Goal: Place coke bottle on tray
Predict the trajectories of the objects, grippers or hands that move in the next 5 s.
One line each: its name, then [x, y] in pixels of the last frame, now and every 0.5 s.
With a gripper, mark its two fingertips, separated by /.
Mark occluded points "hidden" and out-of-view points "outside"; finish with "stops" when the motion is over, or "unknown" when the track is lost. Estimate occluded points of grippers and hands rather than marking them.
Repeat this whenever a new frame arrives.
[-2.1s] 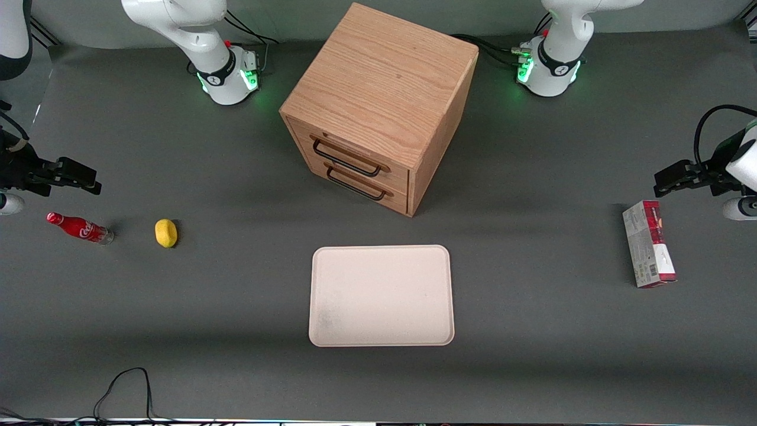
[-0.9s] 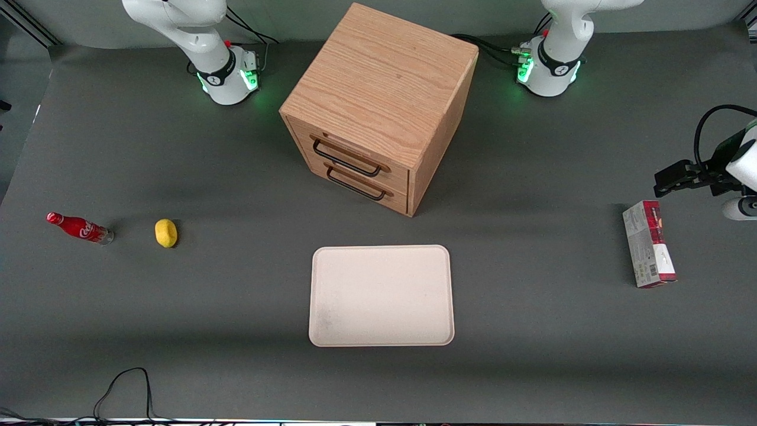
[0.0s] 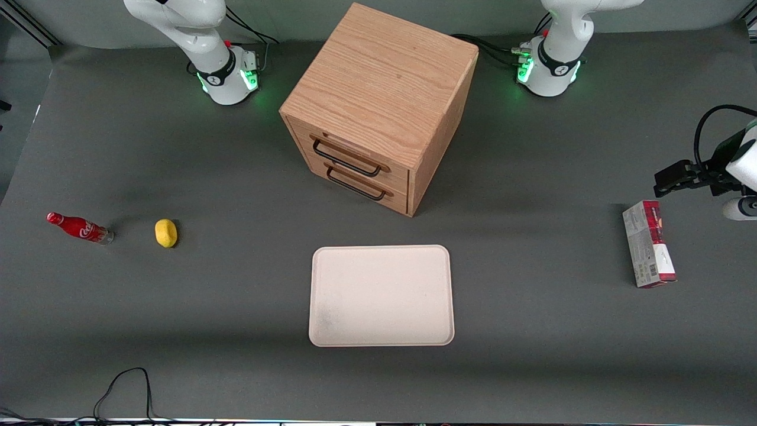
red coke bottle: [83, 228] [83, 228] [83, 228] [83, 228] [83, 228] [83, 228] [82, 229] [40, 230] [4, 211] [36, 227] [149, 248]
gripper: outside [18, 212]/[52, 207] [36, 225]/[69, 220] [39, 228]/[71, 222] [44, 225]/[76, 219] [52, 225]/[72, 221] [58, 225]/[69, 223] outside/[11, 224] outside outside [130, 243]/[147, 235]

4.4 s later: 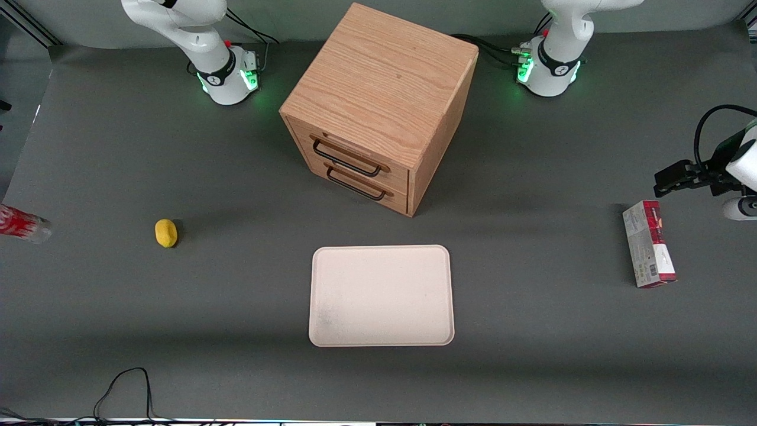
red coke bottle: [14, 222] [127, 244] [241, 266] [298, 271] [316, 287] [319, 302] stops
gripper: outside [102, 238]/[119, 230] [229, 259]/[244, 252] [282, 263]/[296, 255] [299, 280]/[312, 272] [307, 306]/[319, 299] [309, 308]/[320, 301] [311, 305]/[322, 299] [299, 311]/[332, 293] [265, 285]/[305, 264] [187, 242]/[235, 224]

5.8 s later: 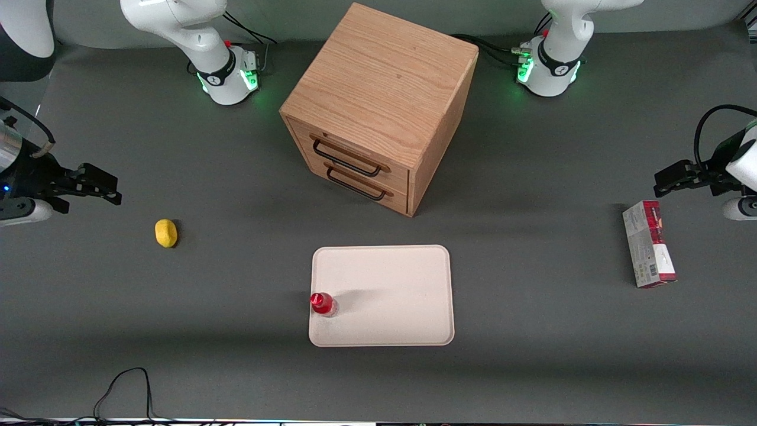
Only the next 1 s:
gripper: [71, 208]/[118, 200] [53, 195]/[98, 191] [57, 194]/[102, 190]

